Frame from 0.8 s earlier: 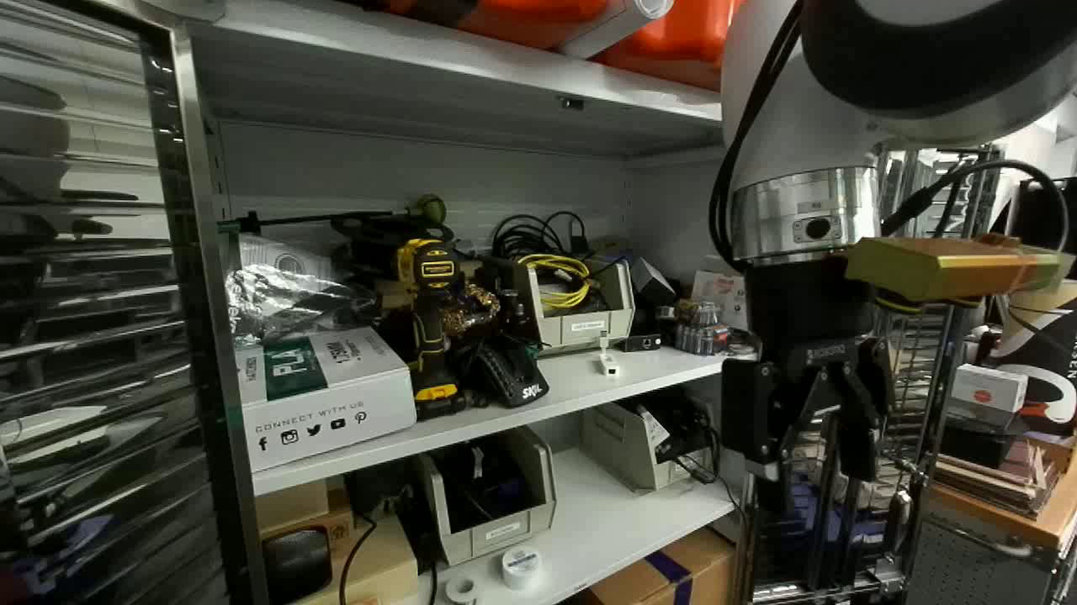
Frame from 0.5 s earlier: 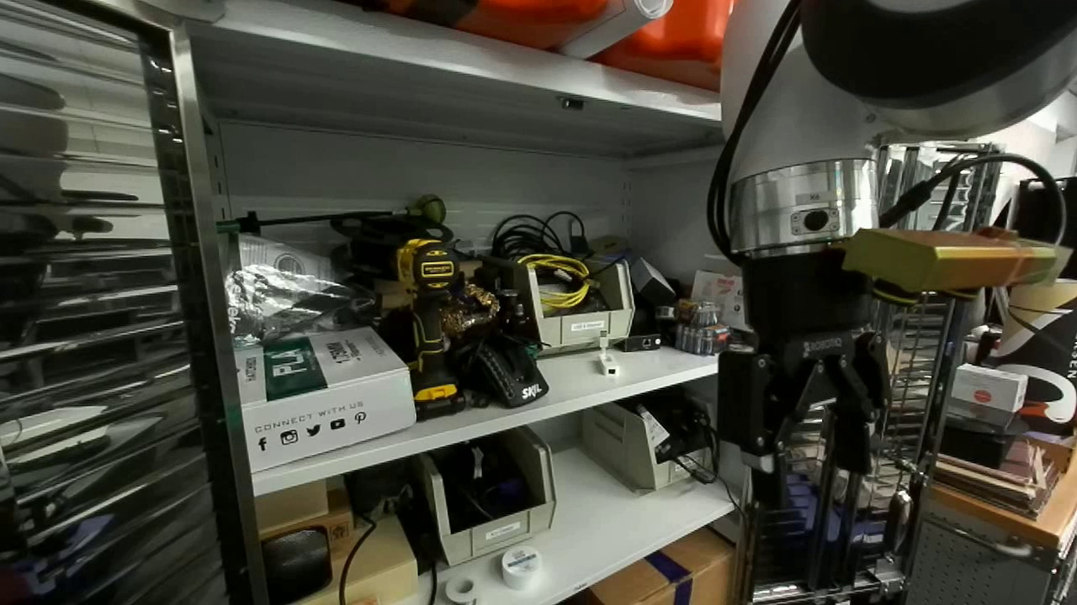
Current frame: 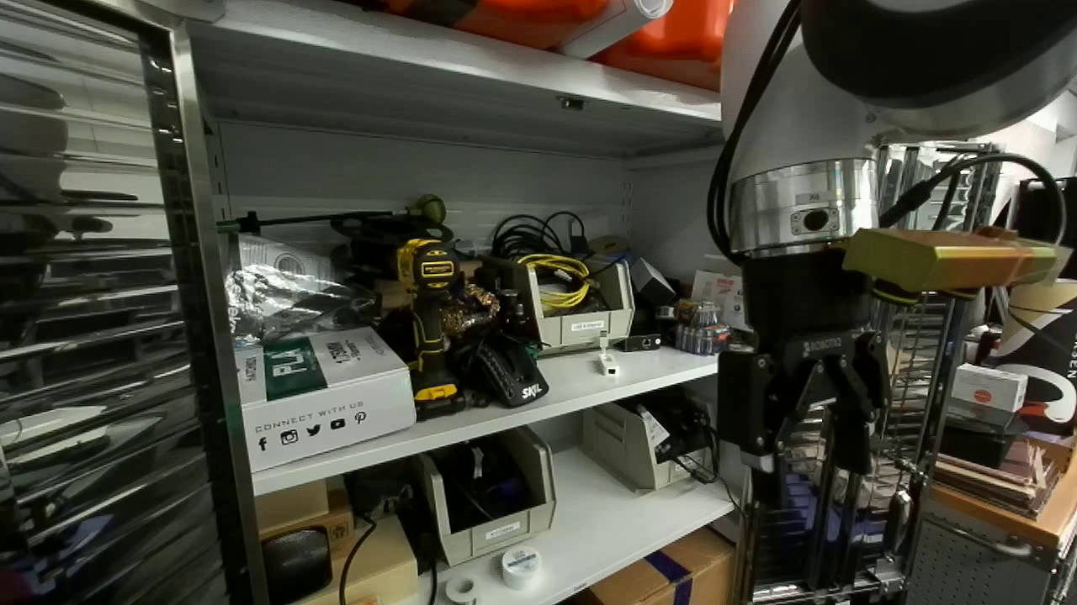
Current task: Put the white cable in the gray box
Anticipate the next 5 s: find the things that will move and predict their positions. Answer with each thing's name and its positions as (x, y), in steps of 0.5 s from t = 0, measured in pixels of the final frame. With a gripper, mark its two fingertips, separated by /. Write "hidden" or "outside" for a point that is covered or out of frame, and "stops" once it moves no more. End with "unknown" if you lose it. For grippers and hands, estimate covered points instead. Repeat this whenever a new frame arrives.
gripper: (848, 468)/(772, 499) (846, 470)/(770, 501) (787, 468)/(712, 491) (701, 434)/(633, 443) (647, 391)/(587, 395) (621, 362)/(566, 364) (617, 361)/(566, 362) (627, 357)/(578, 358) (626, 371)/(578, 374) (615, 375)/(591, 377) (612, 380)/(595, 382)

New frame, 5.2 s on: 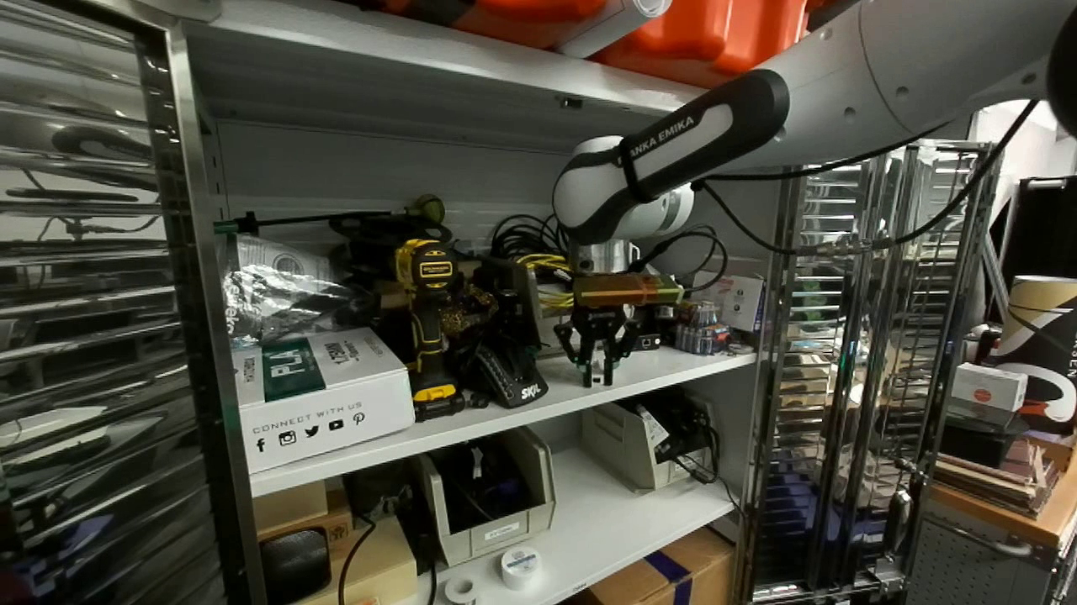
white cable: (597, 361) (595, 365) (638, 351) hidden hidden hidden hidden hidden (550, 289) stops
gripper: (609, 383)/(591, 385) (600, 386)/(581, 385) (640, 370)/(621, 366) (629, 304)/(612, 297) (584, 280)/(569, 272) (569, 293)/(555, 285) (562, 285)/(534, 267) (579, 284)/(535, 261) (635, 328)/(581, 310) (718, 351)/(646, 337) (843, 346)/(754, 339)

